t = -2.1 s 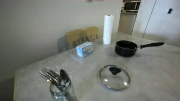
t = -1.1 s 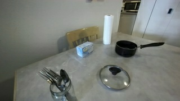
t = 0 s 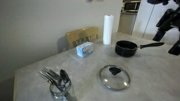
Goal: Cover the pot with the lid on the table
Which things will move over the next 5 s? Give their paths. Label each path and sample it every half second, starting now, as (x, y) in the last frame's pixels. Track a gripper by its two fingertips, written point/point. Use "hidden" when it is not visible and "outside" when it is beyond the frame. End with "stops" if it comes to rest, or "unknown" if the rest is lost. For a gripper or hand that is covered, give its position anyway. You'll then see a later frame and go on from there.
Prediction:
glass lid with black knob: (115, 77) (115, 77) (115, 77) (115, 77) (115, 77) (115, 77) (113, 76) (112, 75) (112, 69) (114, 55) (116, 41)
black robot gripper: (156, 41)/(172, 54) (151, 42)/(166, 58) (136, 54)/(147, 71) (128, 58)/(136, 73) (121, 60)/(126, 74) (115, 62)/(118, 74) (113, 65)/(115, 74) (111, 67)/(112, 73) (111, 63)/(111, 67) (113, 50)/(114, 53) (116, 37)/(116, 39)

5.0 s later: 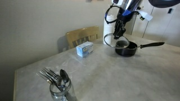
glass lid with black knob: (116, 41) (123, 35) (126, 36) (127, 39) (128, 43) (128, 43) (128, 43) (128, 43) stops
black robot gripper: (116, 37)/(116, 39) (122, 32)/(122, 34) (124, 32)/(125, 34) (125, 35)/(126, 37) (126, 38)/(127, 40) (127, 39)/(128, 41) (127, 40)/(128, 42) (126, 40)/(127, 42) (125, 39)/(126, 42) (124, 36)/(125, 40) (122, 30)/(124, 36)

